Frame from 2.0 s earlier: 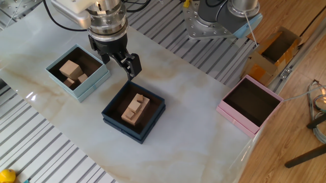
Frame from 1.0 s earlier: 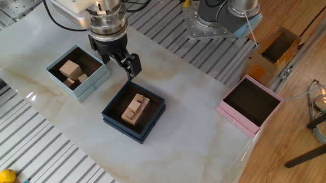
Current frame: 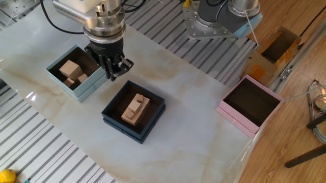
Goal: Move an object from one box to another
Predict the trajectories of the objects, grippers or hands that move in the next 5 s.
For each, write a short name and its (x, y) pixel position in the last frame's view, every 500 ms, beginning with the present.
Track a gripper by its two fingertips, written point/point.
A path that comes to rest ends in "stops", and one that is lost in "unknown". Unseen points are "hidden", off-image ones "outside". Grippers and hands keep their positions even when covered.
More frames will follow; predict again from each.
gripper: (112, 77)/(112, 77) (111, 77)/(111, 76) (112, 80)/(112, 80) (120, 82)/(118, 81) (132, 87)/(127, 85) (134, 91)/(128, 88) (136, 93)/(125, 88) (139, 91)/(128, 86) (145, 91)/(132, 87) (146, 92)/(132, 88) (147, 92)/(133, 89)

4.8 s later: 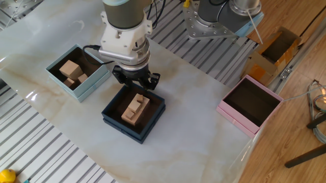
small wooden block: (140, 98) (140, 98) (140, 98) (140, 98) (139, 97) (139, 91) (132, 85) (124, 78) (114, 72) (104, 66) (93, 67)
gripper: (147, 92)/(132, 89) (148, 93)/(133, 90) (149, 97)/(134, 95) (146, 99)/(137, 98) (140, 98)/(140, 98) (140, 90)/(140, 90) (133, 89)/(132, 89) (126, 78)/(125, 78) (117, 71)/(116, 71) (105, 65)/(105, 65) (93, 67)/(93, 67)

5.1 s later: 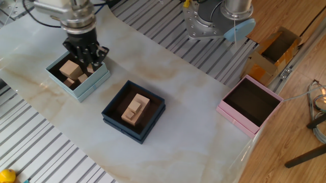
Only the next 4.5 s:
small wooden block: (91, 68) (86, 69) (77, 70) (67, 67) (63, 65) stops
gripper: (91, 68)/(91, 68) (85, 68)/(85, 68) (79, 69)/(79, 69) (69, 68)/(69, 68) (64, 66)/(64, 66) (64, 64)/(64, 63) (66, 63)/(63, 62) (70, 64)/(58, 60) (69, 60)/(57, 56) (62, 50)/(62, 50)

